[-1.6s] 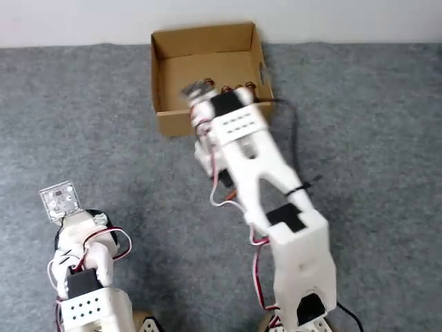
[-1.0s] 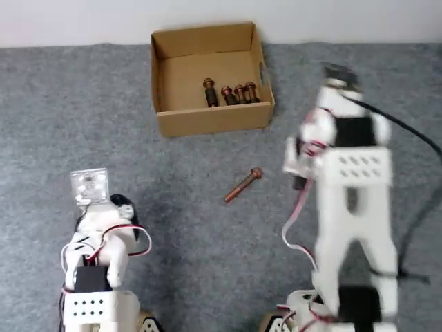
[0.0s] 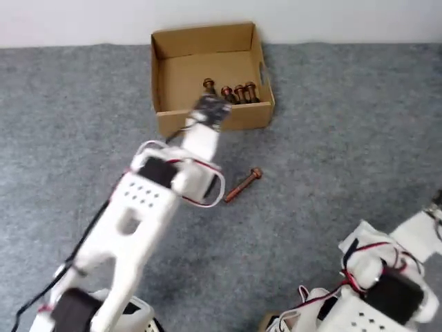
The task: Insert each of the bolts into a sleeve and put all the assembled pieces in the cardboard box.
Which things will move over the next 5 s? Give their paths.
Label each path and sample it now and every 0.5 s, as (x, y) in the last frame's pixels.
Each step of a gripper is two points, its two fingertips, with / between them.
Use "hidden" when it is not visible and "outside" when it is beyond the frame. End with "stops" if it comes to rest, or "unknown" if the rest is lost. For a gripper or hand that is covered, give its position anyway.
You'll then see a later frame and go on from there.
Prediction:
copper bolt: (244, 185) (244, 185) (244, 185) (245, 185) (247, 185) (256, 181) (256, 189) (234, 193) (208, 195) (190, 192) (191, 196)
black sleeve: hidden hidden hidden hidden hidden hidden hidden hidden (291, 217) (235, 223) (213, 221)
left gripper: (202, 181)/(211, 185) (221, 178)/(233, 184) (241, 175)/(256, 182) (247, 174)/(259, 180) (249, 174)/(258, 178) (257, 169)/(265, 173) (259, 171)/(268, 175) (234, 177)/(245, 181) (204, 184)/(216, 187) (174, 176)/(192, 180) (173, 181)/(191, 182)
right gripper: (356, 248)/(367, 255) (359, 250)/(370, 257) (361, 253)/(372, 260) (362, 253)/(372, 261) (362, 253)/(372, 261) (362, 250)/(373, 257) (358, 233)/(371, 238) (323, 223)/(339, 224) (280, 215)/(299, 214) (224, 224)/(242, 216) (204, 225)/(220, 212)

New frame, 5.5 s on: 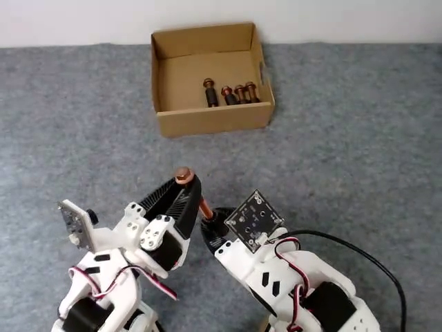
copper bolt: (196, 196) (200, 207) (213, 220) (239, 211) (263, 184) (259, 130) (233, 76) hidden hidden (220, 100) (221, 100)
black sleeve: (213, 221) (213, 221) (216, 223) (238, 209) (263, 183) (266, 142) hidden hidden hidden (220, 104) (222, 104)
assembled bolt with sleeve: (211, 93) (211, 93) (211, 93) (211, 93) (211, 93) (211, 93) (211, 93) (211, 93) (201, 95) (190, 96) (186, 97)
left gripper: (177, 178)/(195, 178) (183, 194)/(200, 193) (192, 203)/(217, 211) (178, 197)/(204, 203) (153, 203)/(166, 205) (139, 209)/(146, 211) (138, 213)/(145, 214) (140, 222)/(146, 224) (140, 226)/(147, 229) stops
right gripper: (204, 224)/(220, 211) (204, 225)/(220, 212) (208, 225)/(224, 210) (229, 207)/(247, 197) (252, 178)/(271, 176) (247, 125)/(265, 124) (224, 74)/(238, 71) (218, 85)/(230, 83) (216, 97)/(231, 93) (223, 98)/(240, 94) (250, 105)/(266, 104)

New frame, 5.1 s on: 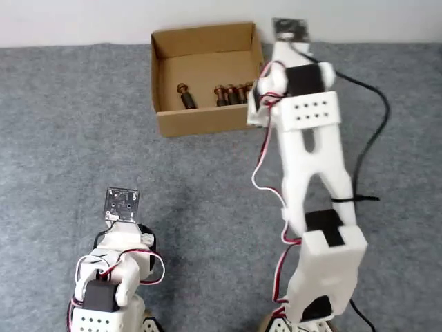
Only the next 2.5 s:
right gripper: (258, 107)/(274, 107) (301, 146)/(318, 147) (303, 187)/(315, 187) (304, 228)/(312, 226) (305, 236)/(313, 236) (306, 245)/(314, 246)

